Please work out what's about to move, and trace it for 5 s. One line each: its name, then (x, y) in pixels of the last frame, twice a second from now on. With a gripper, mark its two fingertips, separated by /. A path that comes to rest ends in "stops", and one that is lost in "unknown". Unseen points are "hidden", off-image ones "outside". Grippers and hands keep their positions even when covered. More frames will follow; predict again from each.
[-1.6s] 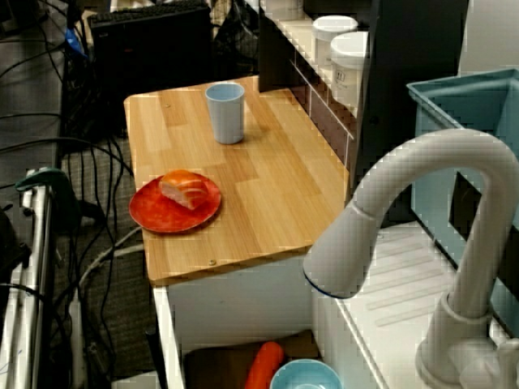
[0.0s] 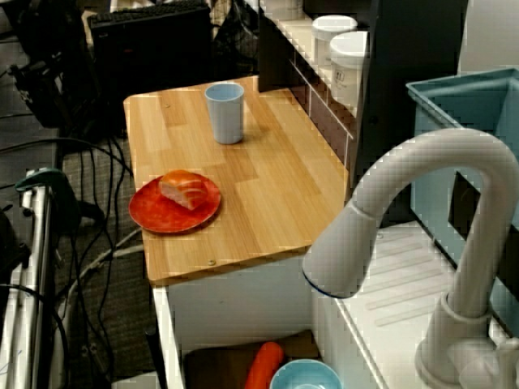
black robot gripper: (54, 125)/(88, 99) (62, 132)/(97, 105) (71, 140)/(105, 110) (107, 129)/(139, 97) (116, 133)/(144, 100) (121, 140)/(148, 107) (144, 169)/(168, 137) (168, 182)/(194, 151) (170, 176)/(196, 146) (161, 173)/(188, 143) (165, 183)/(191, 153)

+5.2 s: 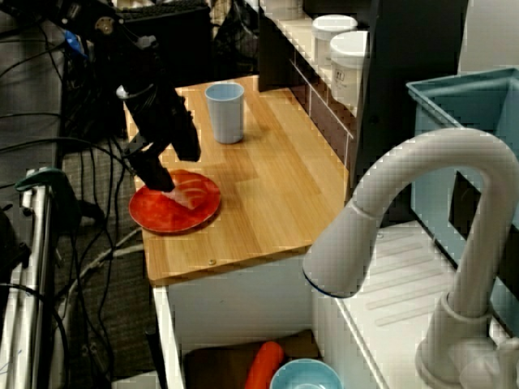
orange and white toy sushi: (183, 189) (185, 189) (178, 180) (168, 163) (162, 130) (163, 124) (167, 130) stops
black robot gripper: (164, 189)/(191, 158) (169, 196)/(188, 170) (163, 188)/(180, 165) (153, 171)/(169, 149) (151, 137)/(158, 118) (159, 128)/(158, 109) (165, 125)/(161, 104) (164, 107)/(158, 81) (180, 88)/(175, 63) (195, 75)/(191, 52) (200, 84)/(199, 62)

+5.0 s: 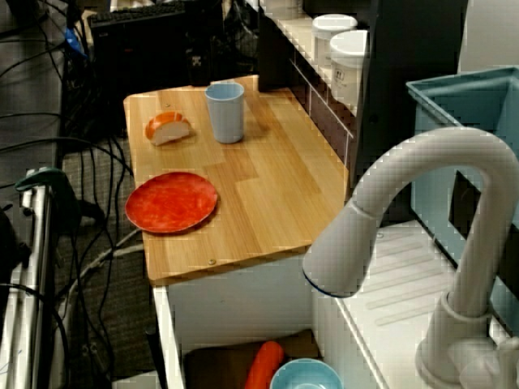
light blue cup: (226, 112) (226, 112) (227, 113) (228, 113) (231, 114) (236, 117) stops
black robot gripper: (200, 84)/(199, 62) (206, 102)/(208, 80) (209, 104)/(211, 82) (213, 106)/(215, 83) (215, 114)/(217, 90) (216, 128)/(215, 103) (211, 129)/(215, 105) (204, 127)/(214, 108) (196, 125)/(212, 111) (193, 116)/(217, 105) (195, 105)/(224, 96)

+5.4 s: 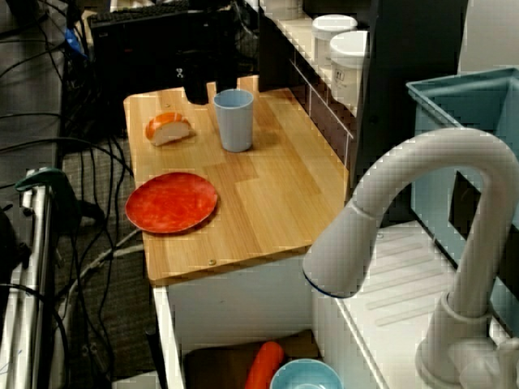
light blue cup: (235, 120) (235, 120) (235, 120) (236, 125) (238, 134) (240, 143) (244, 148) (249, 152) stops
black robot gripper: (199, 102)/(227, 93) (198, 107)/(228, 97) (202, 115)/(232, 105) (204, 125)/(234, 115) (201, 132)/(232, 123) (198, 139)/(229, 130) (189, 144)/(221, 135) (179, 149)/(212, 140) (163, 144)/(193, 132) (142, 128)/(162, 112) (133, 138)/(144, 118)

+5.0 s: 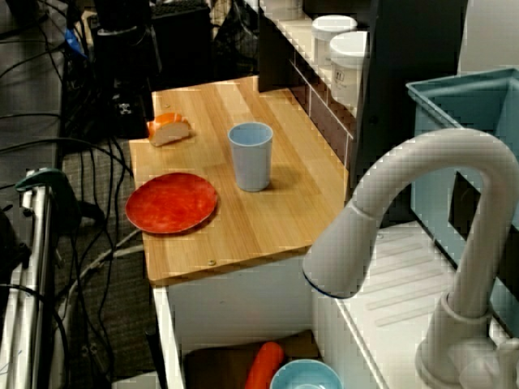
light blue cup: (251, 155) (251, 155) (251, 155) (251, 155) (251, 155) (251, 155) (251, 155) (247, 151) (238, 143) (223, 134) (213, 133)
black robot gripper: (133, 138)/(144, 118) (166, 116)/(156, 96) (198, 114)/(185, 96) (225, 113)/(208, 98) (233, 119)/(214, 105) (243, 129)/(223, 113) (245, 141)/(226, 124) (243, 140)/(229, 126) (234, 131)/(226, 122) (219, 121)/(213, 112) (208, 119)/(205, 109)

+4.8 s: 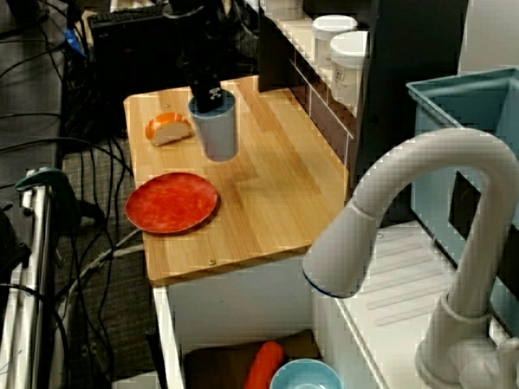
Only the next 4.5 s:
light blue cup: (215, 124) (217, 141) (223, 149) (225, 154) (225, 162) (225, 167) (222, 158) (221, 155) (221, 150) (237, 147)
black robot gripper: (211, 111)/(207, 102) (213, 130)/(211, 118) (219, 143)/(219, 129) (220, 156)/(222, 139) (220, 173)/(224, 154) (219, 182)/(224, 161) (217, 158)/(219, 141) (217, 142)/(215, 129) (218, 134)/(214, 122) (234, 131)/(230, 121)

